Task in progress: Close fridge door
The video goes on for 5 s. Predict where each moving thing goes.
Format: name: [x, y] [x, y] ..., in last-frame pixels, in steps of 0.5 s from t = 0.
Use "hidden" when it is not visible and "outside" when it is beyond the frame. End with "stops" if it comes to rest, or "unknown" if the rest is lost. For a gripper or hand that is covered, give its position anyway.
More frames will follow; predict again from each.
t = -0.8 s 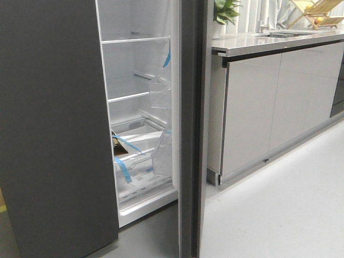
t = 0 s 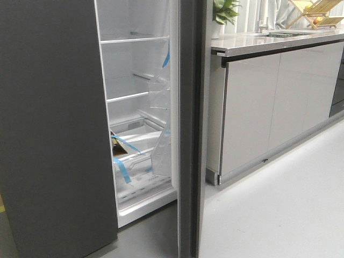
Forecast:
dark grey fridge door: [186, 123] [185, 124] [187, 125] [186, 126] [186, 128] [192, 129] [201, 129] [208, 129] [211, 129] [213, 129] [214, 129]

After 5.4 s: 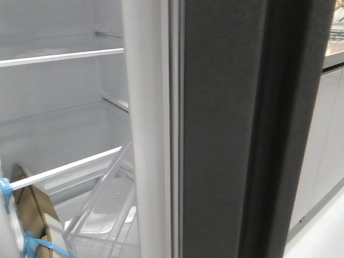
dark grey fridge door: [214, 129] [214, 129] [214, 129] [162, 128] [122, 127] [117, 127] stops

